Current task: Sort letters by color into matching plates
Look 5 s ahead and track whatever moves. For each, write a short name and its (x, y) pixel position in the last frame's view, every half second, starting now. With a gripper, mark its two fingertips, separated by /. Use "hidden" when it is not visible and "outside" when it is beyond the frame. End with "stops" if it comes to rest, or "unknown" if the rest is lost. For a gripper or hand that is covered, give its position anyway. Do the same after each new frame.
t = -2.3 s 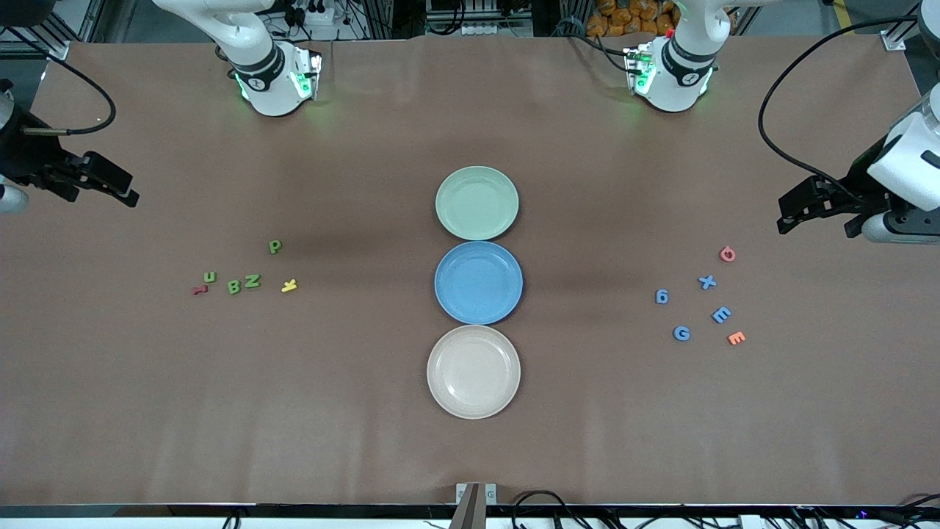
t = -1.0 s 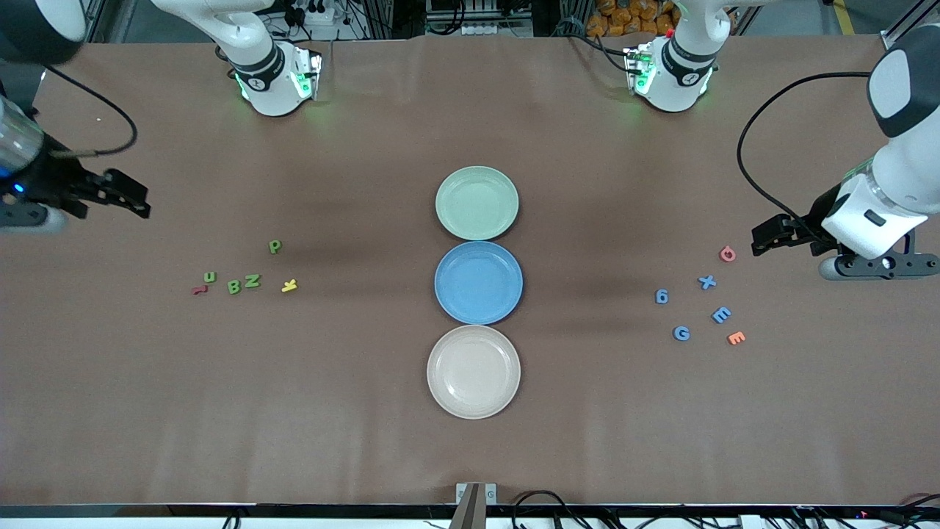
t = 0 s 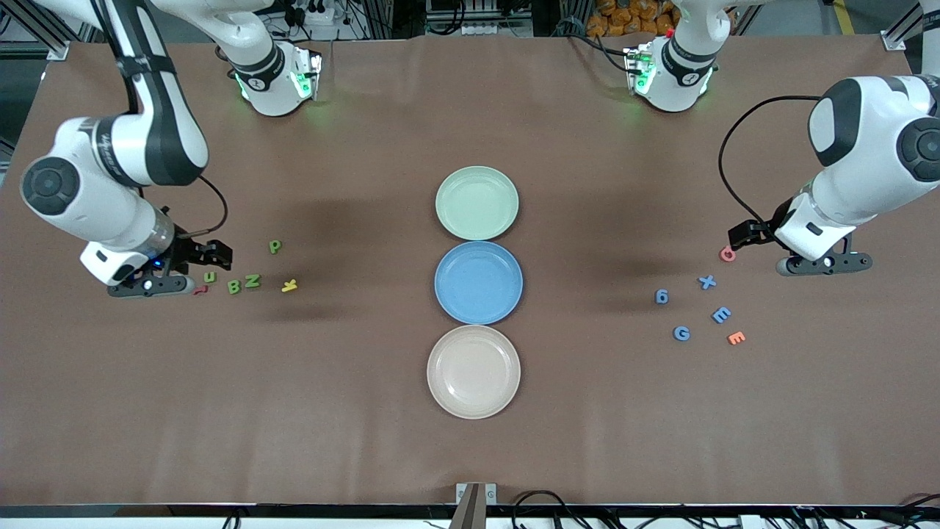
robot's left gripper: (734, 248)/(780, 245) (728, 250)/(772, 246) (725, 256)/(766, 251) (714, 266)/(751, 259) (703, 278)/(737, 269) (699, 287)/(734, 279) (690, 286)/(725, 277) (690, 284)/(720, 275) (699, 282)/(712, 278) (695, 279)/(710, 277) (674, 297)/(690, 296)
robot's right gripper: (187, 269)/(227, 265) (212, 280)/(246, 277) (227, 286)/(254, 284) (233, 287)/(259, 285) (238, 286)/(262, 284) stops

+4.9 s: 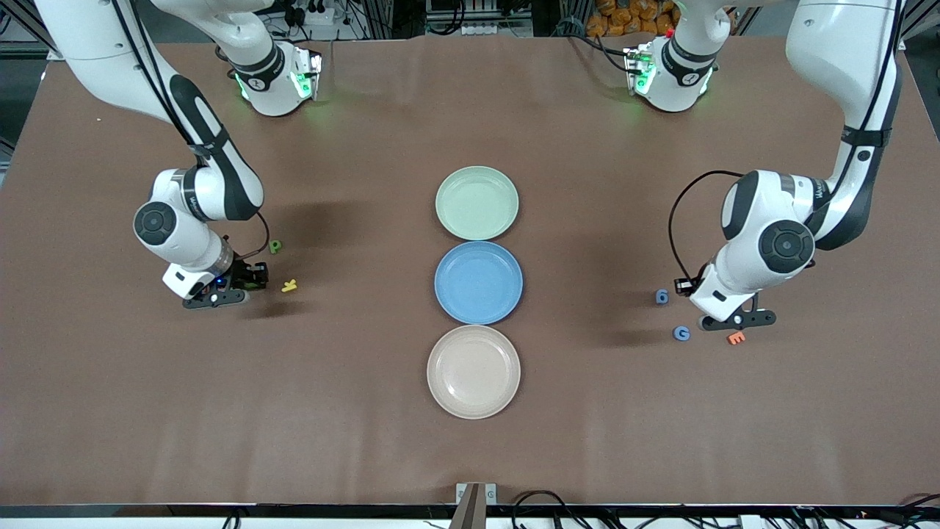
green letter N: (253, 281) hidden hidden hidden hidden hidden hidden hidden hidden hidden (483, 207)
robot's left gripper: (686, 293)/(702, 291) (632, 304)/(648, 304) (575, 310)/(590, 309) (524, 309)/(539, 307) (472, 287)/(487, 286) (471, 299)/(506, 295) (549, 328)/(593, 318) (612, 340)/(657, 332) (644, 330)/(688, 331) (660, 318)/(703, 326) (660, 317)/(700, 326)
robot's right gripper: (242, 287)/(262, 284) (245, 287)/(258, 285) (244, 288)/(258, 286) (243, 290)/(257, 288) (323, 284)/(337, 284) (360, 271)/(374, 273) (418, 243)/(432, 245) (466, 207)/(479, 208) (465, 202)/(493, 205) (435, 217)/(467, 224) (376, 237)/(411, 247)

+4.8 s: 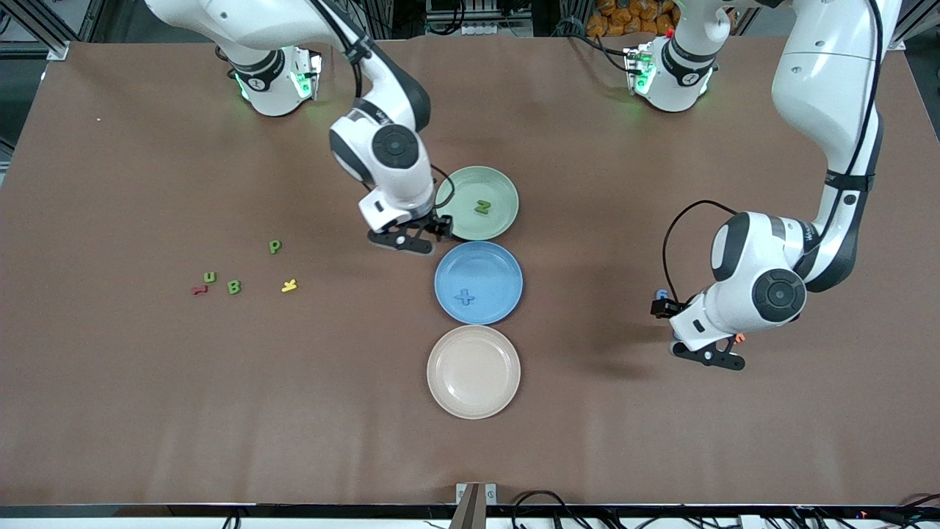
robot's left gripper: (659, 315)/(700, 324) (668, 321)/(708, 329) (666, 323)/(705, 331) (664, 322)/(703, 330) (669, 327)/(694, 332) (674, 331)/(688, 334) (664, 338)/(679, 339) (637, 334)/(652, 335) (604, 322)/(619, 321) (562, 307)/(576, 305) (523, 284)/(537, 283)
robot's right gripper: (404, 230)/(437, 238) (329, 244)/(368, 252) (242, 261)/(282, 261) (207, 275)/(243, 268) (219, 282)/(248, 272) (223, 285)/(247, 274) (225, 288)/(247, 277) (223, 290)/(245, 279) stops

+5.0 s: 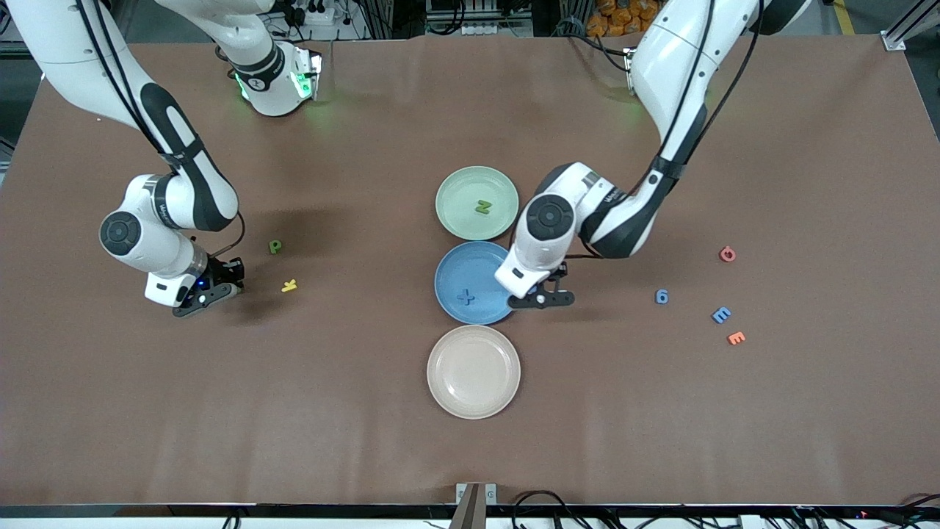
robot's left gripper: (520, 283)/(535, 282) (491, 273)/(508, 272) (490, 273)/(530, 270) (535, 293)/(576, 288) (584, 299)/(625, 296) (624, 284)/(664, 286) (647, 286)/(687, 289) (641, 292)/(679, 294) (643, 294)/(674, 296) (654, 298)/(665, 299) (652, 300)/(663, 300)
robot's right gripper: (229, 289)/(239, 284) (238, 288)/(249, 283) (266, 283)/(277, 280) (333, 265)/(344, 264) (405, 236)/(415, 237) (465, 199)/(476, 199) (473, 196)/(484, 197) (464, 196)/(492, 198) (428, 217)/(456, 221) (372, 234)/(400, 235) (309, 245)/(337, 242)

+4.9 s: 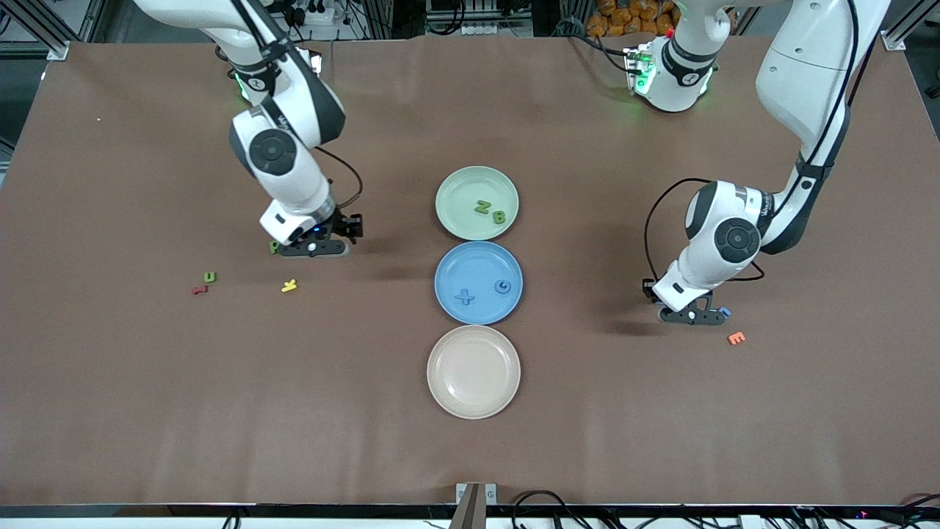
robot's left gripper: (654, 299)/(665, 300) (650, 301)/(661, 302) (637, 300)/(649, 301) (608, 290)/(620, 289) (567, 280)/(578, 279) (516, 275)/(527, 273) (480, 281)/(504, 276) (506, 288)/(546, 280) (576, 311)/(616, 304) (640, 307)/(681, 308) (671, 292)/(711, 306)
robot's right gripper: (327, 241)/(355, 240) (276, 253)/(304, 248) (250, 253)/(277, 247) (257, 248)/(282, 242) (265, 249)/(288, 243) (268, 249)/(284, 244) (269, 249)/(279, 246) (269, 252)/(280, 249) (301, 253)/(312, 250) (354, 245)/(364, 244) (418, 226)/(428, 227)

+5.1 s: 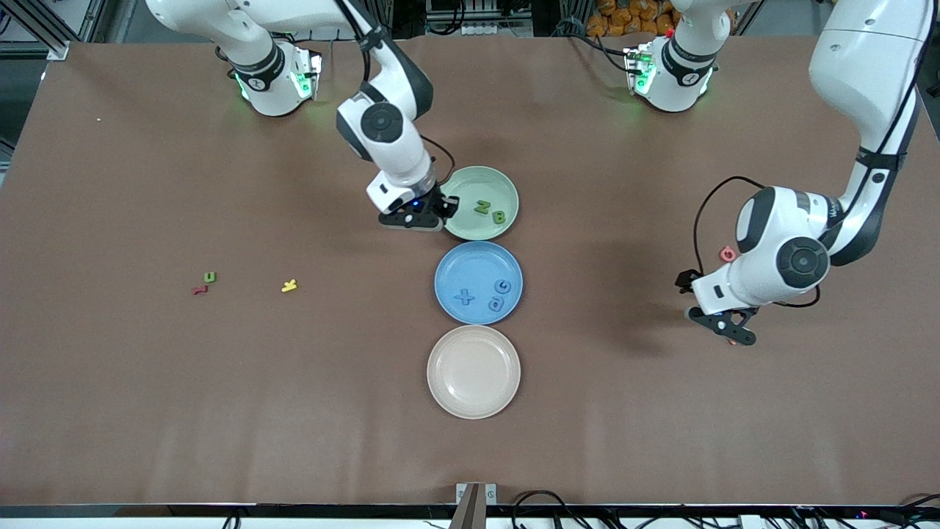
blue letter E: hidden hidden hidden hidden hidden hidden hidden (598, 306) (533, 285) (487, 274) (474, 292)
robot's left gripper: (682, 291)/(721, 308) (708, 299)/(744, 322) (701, 299)/(735, 323) (702, 301)/(733, 322) (711, 309)/(721, 314) (686, 312)/(697, 316) (651, 312)/(662, 315) (592, 302)/(604, 303) (531, 286)/(543, 286) (489, 273)/(502, 273) (495, 281)/(533, 280)
robot's right gripper: (432, 221)/(443, 221) (460, 200)/(470, 201) (457, 198)/(476, 200) (442, 208)/(465, 211) (387, 229)/(413, 233) (305, 243)/(331, 245) (226, 250)/(251, 250) (203, 260)/(225, 258) (197, 266)/(220, 263) stops

